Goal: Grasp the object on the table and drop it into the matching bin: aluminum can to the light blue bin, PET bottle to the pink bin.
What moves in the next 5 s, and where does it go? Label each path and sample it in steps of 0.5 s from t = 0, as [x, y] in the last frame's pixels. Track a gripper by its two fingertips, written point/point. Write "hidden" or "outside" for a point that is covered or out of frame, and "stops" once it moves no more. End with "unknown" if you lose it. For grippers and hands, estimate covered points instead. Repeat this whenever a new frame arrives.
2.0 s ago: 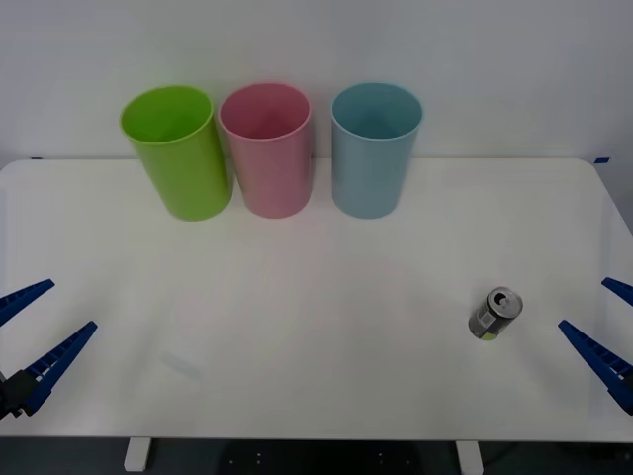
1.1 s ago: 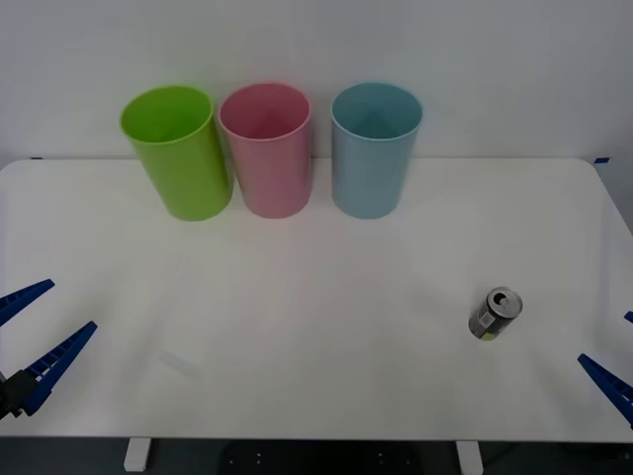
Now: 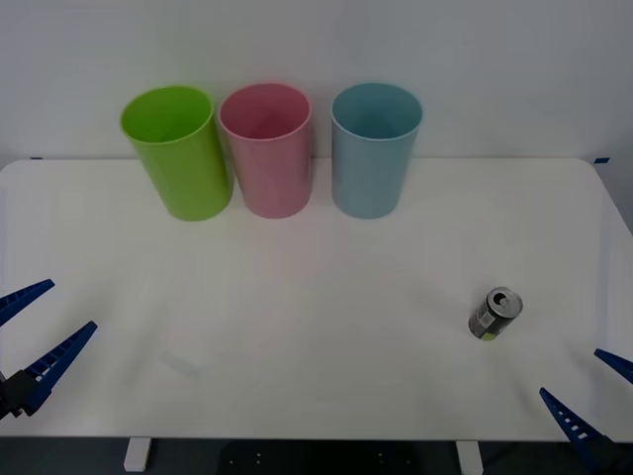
black aluminum can: [496, 314] [496, 314] [496, 314] [496, 314] [496, 314] [495, 313] [494, 313] [494, 309] [498, 296] [502, 266] [506, 223]
robot's right gripper: [548, 391]/[598, 355] [521, 384]/[572, 352] [495, 362]/[543, 334] [479, 340]/[527, 316] [464, 321]/[512, 299] [456, 312]/[505, 291] [467, 307]/[493, 296] [479, 300]/[482, 298] [485, 286]/[488, 285] [483, 258]/[486, 257] [486, 210]/[489, 209]

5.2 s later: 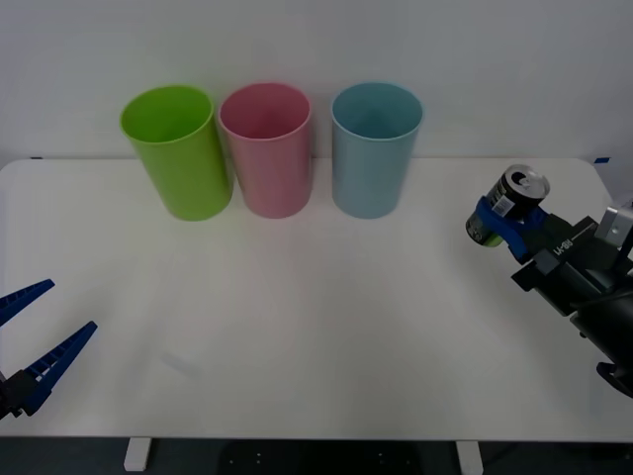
black aluminum can: [507, 206] [508, 154] [478, 117] [434, 87] [407, 72] [385, 60] [383, 57] hidden hidden hidden hidden
robot's right gripper: [486, 190]/[489, 188] [487, 138]/[489, 136] [454, 103]/[456, 101] [412, 73]/[415, 72] [383, 55]/[385, 54] [371, 49]/[374, 49] [365, 50]/[381, 46] [347, 55]/[399, 42] [366, 62]/[418, 47] [400, 93]/[449, 71] [444, 144]/[492, 115]

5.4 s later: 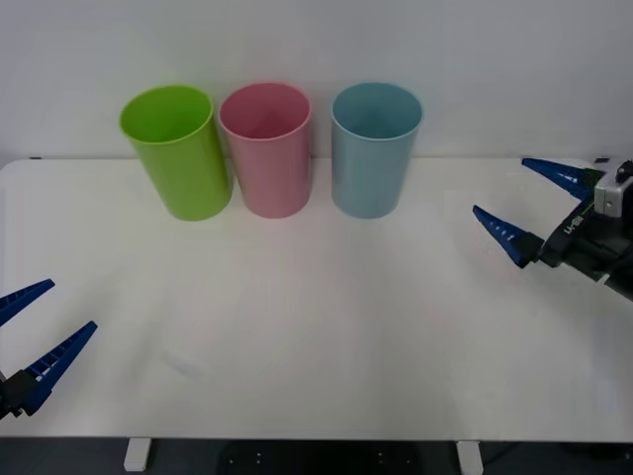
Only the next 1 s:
robot's right gripper: [475, 201]/[520, 160] [516, 267]/[554, 219] [542, 315]/[579, 266]

